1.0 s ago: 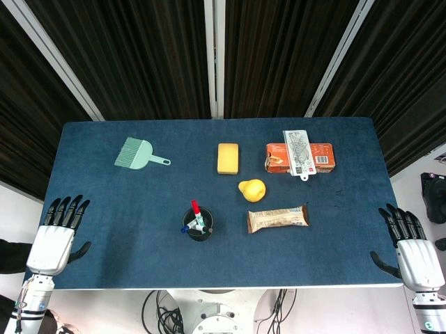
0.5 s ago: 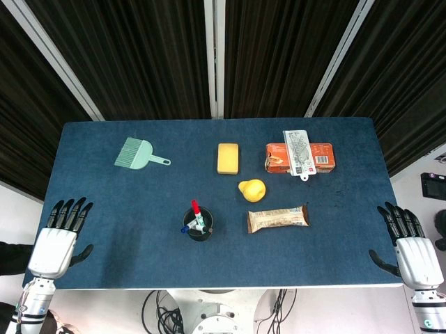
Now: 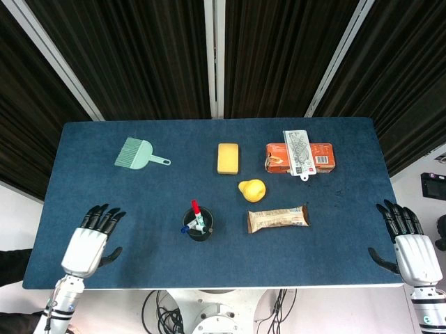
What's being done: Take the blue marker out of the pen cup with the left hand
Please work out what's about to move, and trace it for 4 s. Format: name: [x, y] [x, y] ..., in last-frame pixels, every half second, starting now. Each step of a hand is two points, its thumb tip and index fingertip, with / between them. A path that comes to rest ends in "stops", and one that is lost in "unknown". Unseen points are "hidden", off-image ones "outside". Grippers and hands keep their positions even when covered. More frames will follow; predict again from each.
blue-capped white marker: [191, 225] [191, 225] [191, 225] [191, 225] [191, 225] [192, 225] [193, 223] [165, 206] [139, 193]
left robot hand: [121, 248]/[125, 212] [149, 241]/[158, 215] [172, 238]/[180, 217] [179, 234]/[186, 220] [182, 233]/[187, 222] [183, 232]/[187, 223] [184, 232]/[187, 223] [153, 221]/[154, 211] [130, 204]/[129, 195]

